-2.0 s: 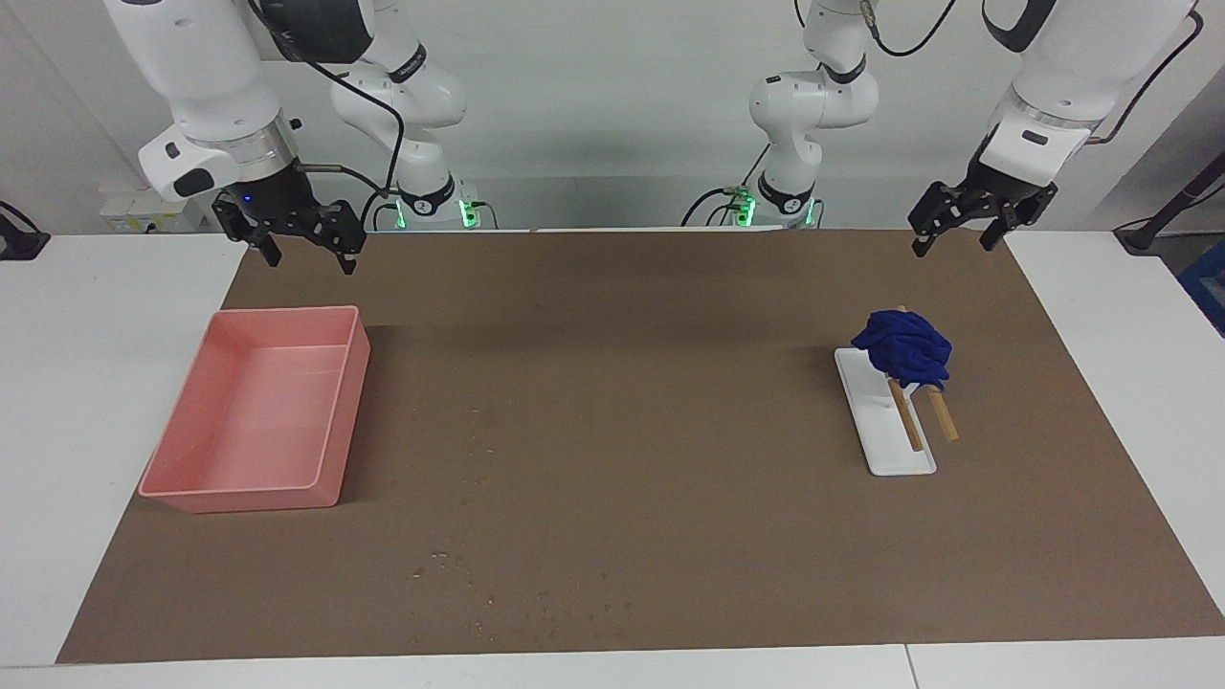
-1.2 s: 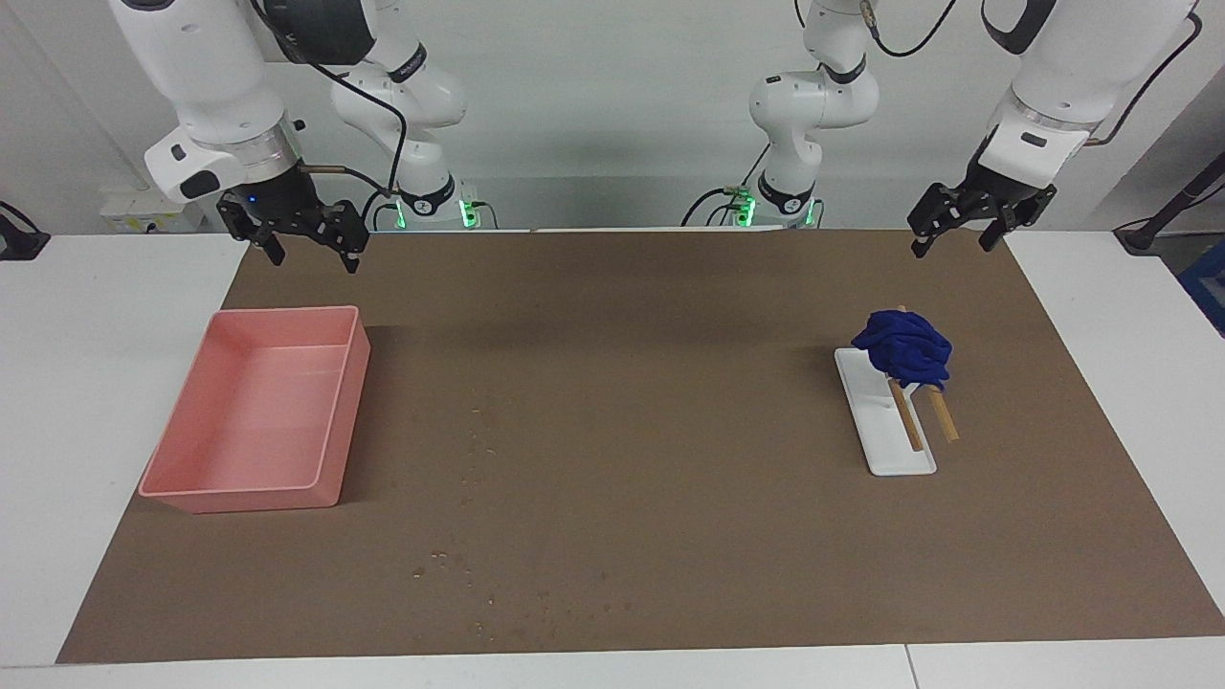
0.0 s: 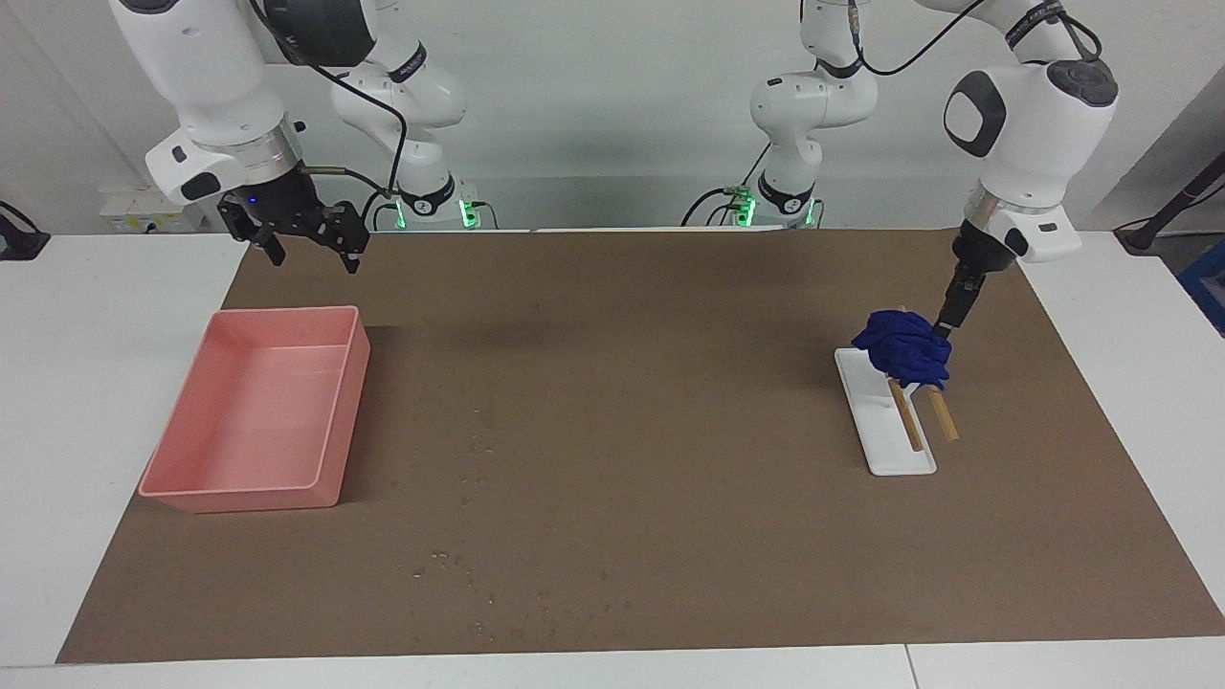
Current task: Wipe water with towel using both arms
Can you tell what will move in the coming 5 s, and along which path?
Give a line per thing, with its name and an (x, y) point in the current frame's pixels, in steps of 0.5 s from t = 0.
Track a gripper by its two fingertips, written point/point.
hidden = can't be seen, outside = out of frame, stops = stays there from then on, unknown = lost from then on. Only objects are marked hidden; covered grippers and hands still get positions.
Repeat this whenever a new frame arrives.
blue towel: (903, 346) (903, 346) (903, 348) (903, 350) (897, 347) (834, 337) (746, 300) (614, 277) (536, 247) (535, 248) (525, 249)
robot's left gripper: (943, 334)/(955, 298) (938, 364)/(936, 324) (933, 373)/(928, 331) (925, 369)/(923, 344) (912, 351)/(912, 340) (861, 337)/(859, 325) (766, 296)/(760, 285) (629, 266)/(622, 257) (544, 222)/(538, 215) (547, 222)/(540, 215) (558, 224)/(542, 209)
robot's right gripper: (283, 260)/(352, 268) (283, 260)/(352, 268) (284, 261)/(353, 268) (284, 260)/(353, 268) (284, 260)/(352, 267) (286, 259)/(354, 267) (383, 250)/(430, 272) (476, 241)/(501, 271) (518, 230)/(543, 260) (530, 242)/(544, 259) (533, 252)/(537, 256)

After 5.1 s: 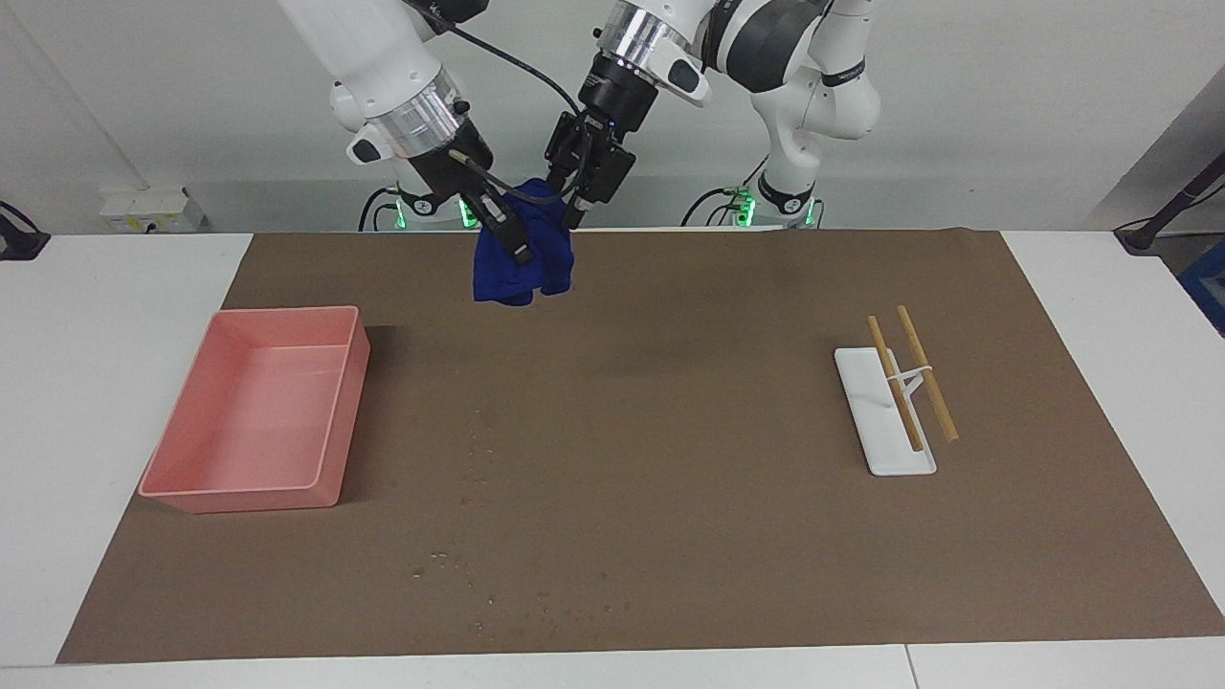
blue towel: (523, 249) (473, 328) (428, 489) (405, 587) (437, 577) (447, 540) (464, 477) (478, 414) (488, 359) (448, 379) (401, 398)
robot's left gripper: (568, 226)/(546, 205) (709, 282)/(667, 246) (800, 298)/(766, 256) (852, 294)/(848, 251) (905, 278)/(929, 244) (926, 269)/(967, 243) (931, 267)/(986, 252) (945, 285)/(1004, 271) (916, 284)/(977, 273) (907, 277)/(969, 267) (900, 276)/(964, 268)
robot's right gripper: (524, 258)/(528, 262) (473, 339)/(477, 343) (429, 499)/(433, 503) (402, 599)/(407, 602) (440, 578)/(446, 581) (448, 536)/(455, 539) (467, 471)/(473, 473) (485, 403)/(491, 405) (484, 353)/(491, 354) (441, 372)/(448, 373) (393, 405)/(400, 407)

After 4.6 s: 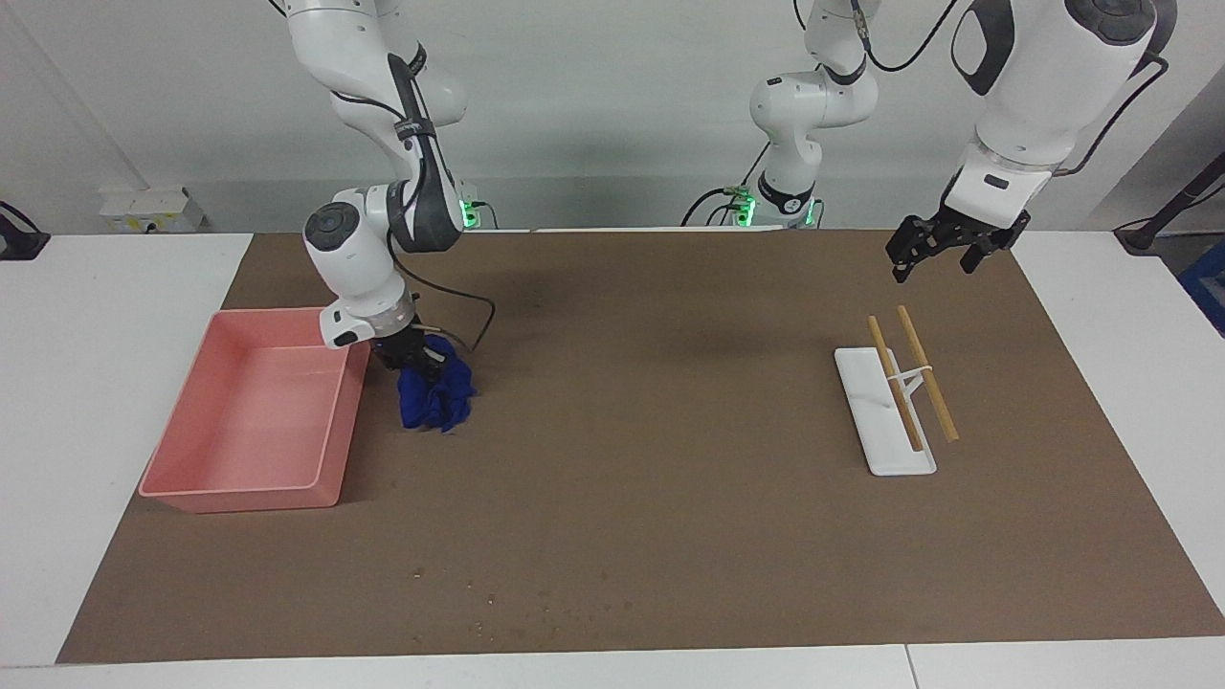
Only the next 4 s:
blue towel: (436, 387) (391, 402) (280, 356) (262, 353) (282, 363) (300, 371) stops
robot's right gripper: (425, 384)/(432, 386) (385, 400)/(392, 403) (269, 347)/(276, 350) (243, 350)/(250, 352) (275, 360)/(301, 363) (249, 330)/(309, 334) (290, 263)/(360, 266) (246, 255)/(318, 261) (264, 256)/(335, 264)

